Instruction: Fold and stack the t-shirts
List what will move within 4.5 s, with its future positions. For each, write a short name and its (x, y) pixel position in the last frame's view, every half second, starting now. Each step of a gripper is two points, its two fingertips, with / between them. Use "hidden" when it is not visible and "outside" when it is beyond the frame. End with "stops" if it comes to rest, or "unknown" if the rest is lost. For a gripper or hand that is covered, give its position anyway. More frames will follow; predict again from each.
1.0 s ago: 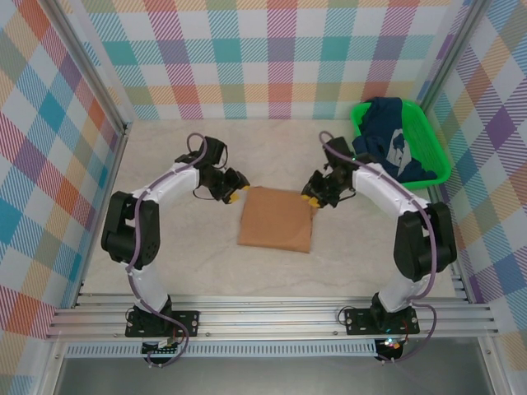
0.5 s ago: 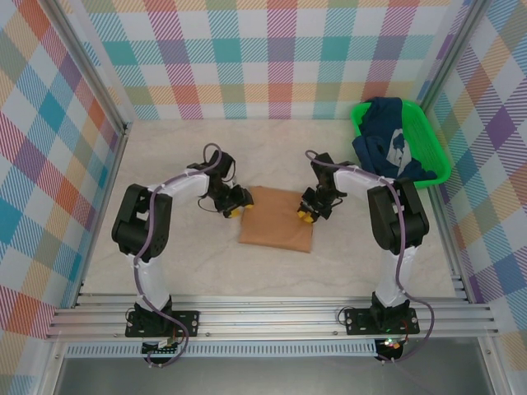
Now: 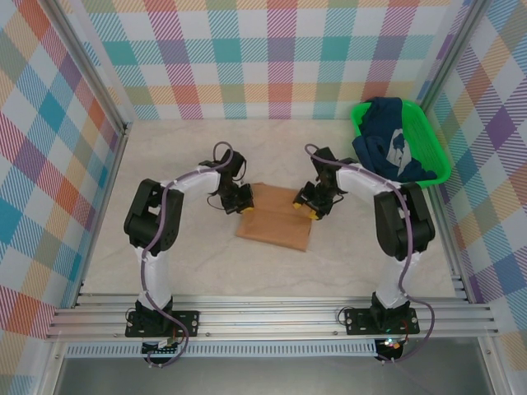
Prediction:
folded tan t-shirt: (277, 217) (211, 181) (175, 162) (157, 153) stops
robot's left gripper: (249, 209)/(249, 209) (189, 170)/(190, 170) (148, 146)/(149, 146) (126, 140)/(140, 137) (125, 111)/(150, 94) (149, 176)/(175, 157) (144, 228)/(175, 219) (156, 210)/(183, 203) (151, 211)/(178, 202) (159, 198)/(186, 192)
robot's right gripper: (298, 207)/(309, 215) (309, 181)/(322, 190) (308, 183)/(320, 191) (307, 197)/(319, 206) (305, 165)/(322, 175) (332, 158)/(358, 169) (366, 211)/(399, 216) (365, 208)/(394, 214) (358, 191)/(386, 195) (354, 187)/(382, 190)

